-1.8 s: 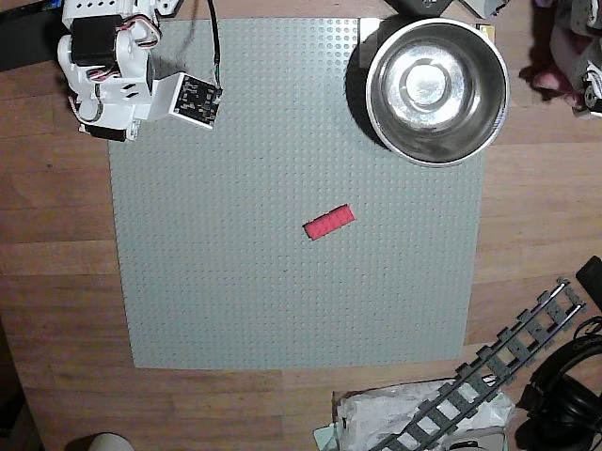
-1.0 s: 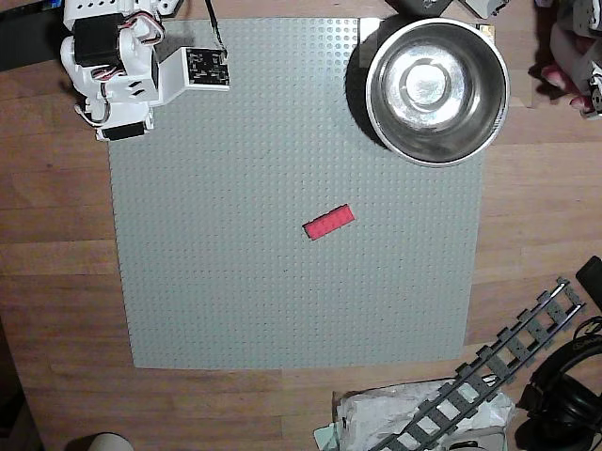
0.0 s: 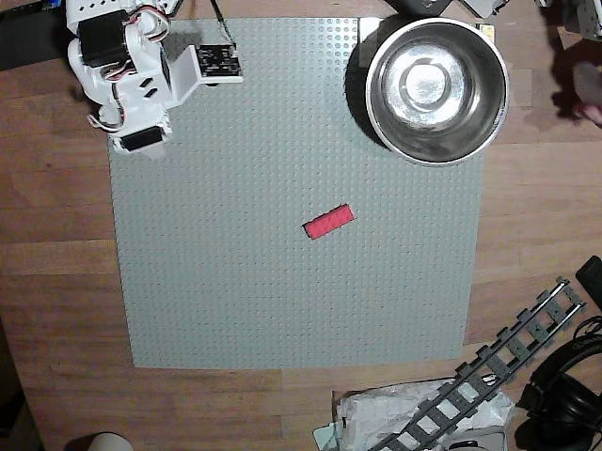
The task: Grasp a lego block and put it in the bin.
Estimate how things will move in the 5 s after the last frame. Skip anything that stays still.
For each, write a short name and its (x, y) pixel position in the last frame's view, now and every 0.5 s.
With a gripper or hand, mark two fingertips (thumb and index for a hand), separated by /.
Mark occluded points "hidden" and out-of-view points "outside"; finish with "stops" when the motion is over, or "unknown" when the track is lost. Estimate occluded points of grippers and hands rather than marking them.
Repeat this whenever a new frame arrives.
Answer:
white robot gripper: (156, 157)/(154, 149) (219, 195)/(216, 187) (282, 233)/(277, 225) (312, 246)/(304, 236) (319, 242)/(308, 228) (324, 240)/(310, 220) (329, 240)/(309, 214) (333, 240)/(309, 208) (316, 239)/(291, 204) (319, 236)/(295, 200) (319, 233)/(301, 203)

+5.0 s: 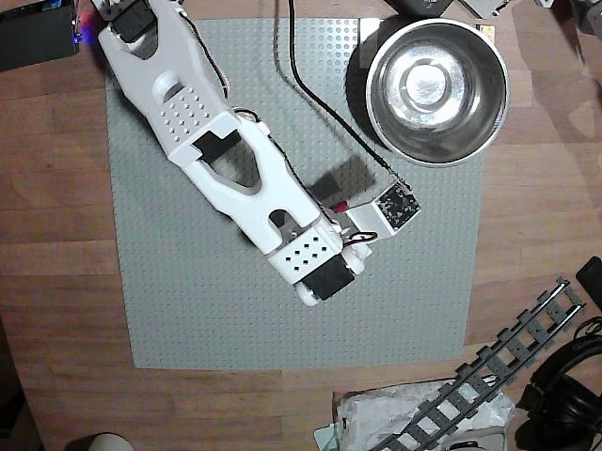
red lego brick: (325, 219) (326, 211) (334, 210) (362, 186) (391, 162) (416, 132) (424, 84) (420, 75) (419, 72) stops
white robot gripper: (319, 233)/(301, 203) (322, 226)/(309, 211) (328, 225)/(317, 210) (359, 201)/(346, 187) (390, 177)/(375, 165) (418, 146)/(401, 136) (430, 96)/(411, 89) (428, 86)/(408, 80) (430, 86)/(401, 77) (432, 86)/(394, 73) (335, 210)/(303, 181)

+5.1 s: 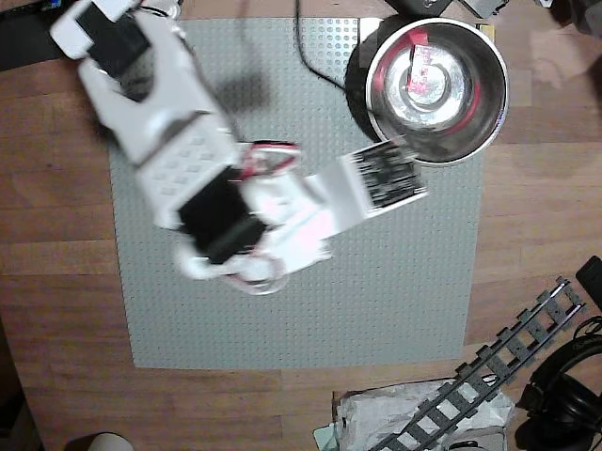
white robot gripper: (315, 235)/(285, 202) (185, 201)/(172, 177) (104, 171)/(101, 154) (97, 154)/(97, 143) (102, 151)/(103, 142) (118, 142)/(118, 134) (127, 133)/(127, 125) (129, 133)/(129, 125) stops
human hand: outside outside outside (595, 100)/(573, 89) (587, 104)/(561, 89) (578, 102)/(552, 83) (576, 100)/(550, 80) outside outside outside outside

